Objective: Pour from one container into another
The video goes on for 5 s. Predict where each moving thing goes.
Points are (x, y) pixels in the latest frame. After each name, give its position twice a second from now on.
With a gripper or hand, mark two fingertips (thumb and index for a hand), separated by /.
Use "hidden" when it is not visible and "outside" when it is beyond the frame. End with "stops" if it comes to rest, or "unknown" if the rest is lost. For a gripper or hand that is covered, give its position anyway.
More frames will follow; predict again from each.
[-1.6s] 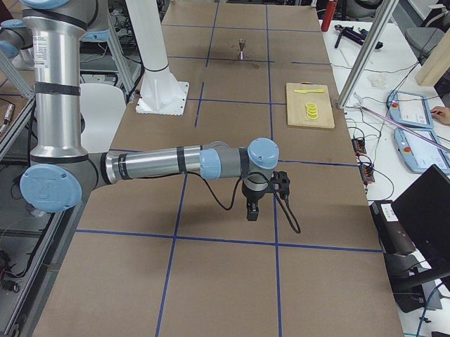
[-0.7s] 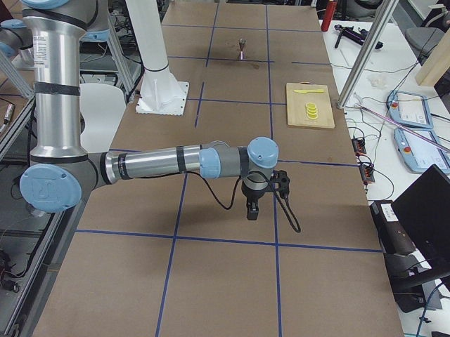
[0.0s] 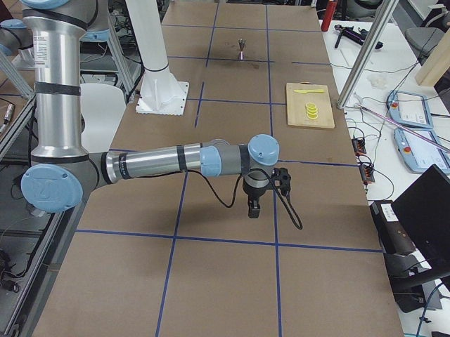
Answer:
robot's left gripper: (249, 5)/(247, 10) (249, 6)/(247, 10) (250, 15)/(246, 19) (248, 27)/(245, 31) (239, 33)/(238, 38) (234, 41)/(234, 46) (227, 47)/(228, 51) (227, 48)/(229, 53) (230, 48)/(231, 53) (231, 52)/(232, 58) (234, 53)/(234, 59)
robot's right gripper: (249, 192)/(251, 215) (250, 183)/(253, 205) (251, 182)/(254, 204) (249, 184)/(252, 206) (248, 185)/(251, 207) (249, 183)/(252, 206) (250, 182)/(253, 204) (250, 180)/(254, 202) stops

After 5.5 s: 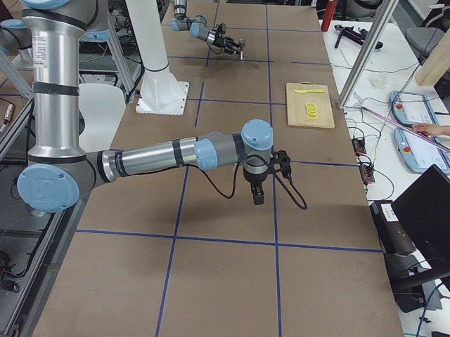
human hand: (422, 133)/(412, 127) (431, 131)/(424, 126) (440, 129)/(436, 126) (442, 123)/(437, 120) (440, 118)/(434, 115) outside outside outside outside outside outside
robot's left gripper: (235, 54)/(235, 60) (236, 54)/(236, 59) (236, 54)/(236, 60) (237, 54)/(237, 59) (237, 54)/(237, 60) (238, 56)/(238, 60) (239, 57)/(239, 59) (241, 54)/(241, 56) (242, 53)/(242, 55) (244, 57)/(243, 59) (244, 60)/(243, 62)
robot's right gripper: (252, 179)/(256, 201) (252, 179)/(256, 201) (252, 179)/(257, 201) (252, 179)/(257, 201) (252, 179)/(257, 201) (252, 179)/(257, 201) (252, 179)/(257, 201) (252, 179)/(257, 201) (253, 176)/(259, 198) (251, 169)/(257, 191) (251, 167)/(257, 188)

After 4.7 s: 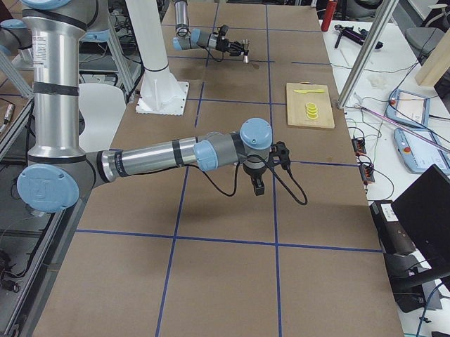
steel jigger: (246, 51) (245, 55) (243, 60) (242, 64) (244, 66) (246, 69) (247, 70) stops
robot's left gripper: (244, 59)/(243, 60) (244, 60)/(243, 62) (242, 66)/(241, 68) (241, 72)/(240, 73) (244, 76)/(243, 78) (245, 78)/(244, 80) (246, 78)/(245, 80) stops
robot's right gripper: (251, 168)/(257, 190) (251, 163)/(258, 185) (243, 155)/(249, 175) (236, 146)/(242, 164) (229, 137)/(234, 154) (228, 143)/(230, 159) (225, 142)/(225, 158) (228, 145)/(228, 160) (231, 147)/(230, 162) stops

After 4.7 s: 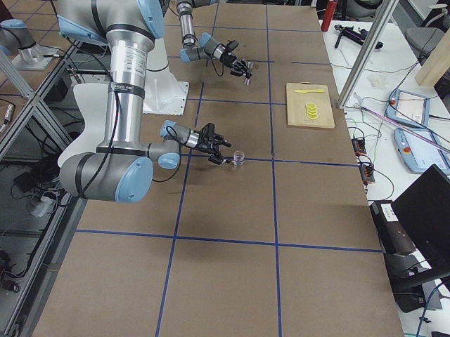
steel jigger: (248, 73) (249, 72) (251, 72) (251, 72) (251, 72) (251, 72) (251, 72) (250, 73) (248, 76) (245, 78) (243, 82)
small clear glass cup: (238, 159) (238, 159) (238, 159) (238, 159) (238, 159) (238, 159) (239, 158) (239, 153) (240, 142) (241, 130) (241, 118)
robot's left gripper: (247, 81)/(246, 83) (249, 80)/(248, 82) (250, 80)/(248, 81) (250, 80)/(248, 82) (250, 80)/(248, 82) (250, 81)/(248, 82) (250, 81)/(248, 83) (250, 81)/(248, 83) (249, 81)/(248, 83) (247, 84)/(245, 86) (241, 90)/(238, 92)
robot's right gripper: (231, 147)/(230, 161) (231, 147)/(231, 162) (233, 149)/(233, 162) (237, 150)/(236, 163) (238, 151)/(238, 164) (239, 151)/(239, 165) (242, 151)/(241, 164) (244, 155)/(244, 163) (245, 150)/(245, 158) (246, 134)/(247, 141) (245, 116)/(247, 123)

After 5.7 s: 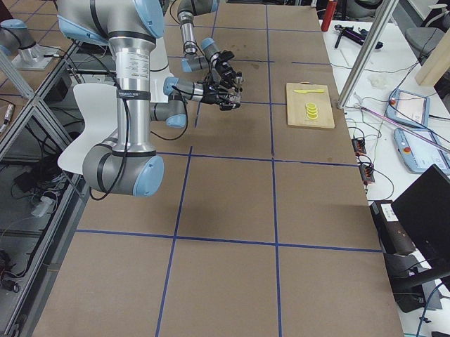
small clear glass cup: (235, 100) (235, 92) (235, 83) (235, 79) (235, 77) (235, 75) (235, 74) stops
robot's right gripper: (238, 99)/(240, 106) (238, 86)/(240, 91) (238, 82)/(240, 86) (237, 79)/(239, 83) (237, 78)/(239, 81) (236, 77)/(239, 78) (237, 77)/(239, 77) (237, 77)/(240, 77) stops

